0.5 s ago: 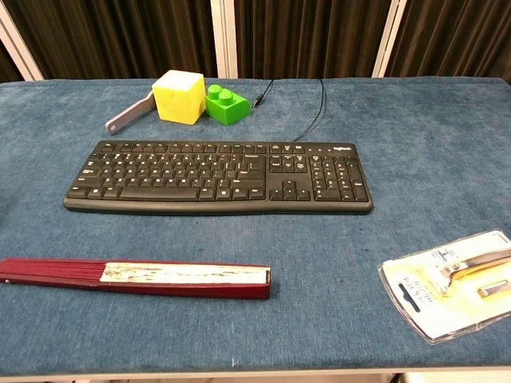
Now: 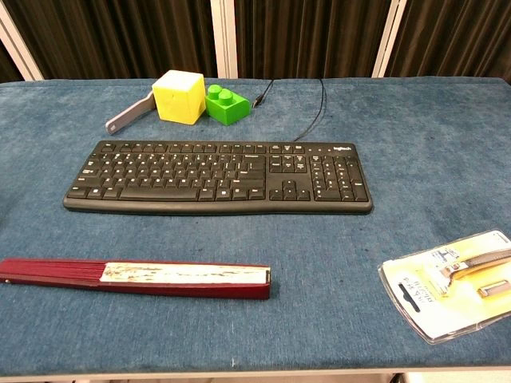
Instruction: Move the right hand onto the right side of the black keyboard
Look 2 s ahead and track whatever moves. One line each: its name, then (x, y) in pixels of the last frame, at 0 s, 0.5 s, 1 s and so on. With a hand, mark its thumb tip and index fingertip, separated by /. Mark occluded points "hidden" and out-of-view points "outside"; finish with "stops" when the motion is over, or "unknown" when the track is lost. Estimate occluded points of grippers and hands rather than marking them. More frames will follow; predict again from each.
right robot hand: outside (461, 157)/(417, 112) (380, 175)/(345, 167) (366, 172)/(334, 163) (390, 144)/(352, 127)

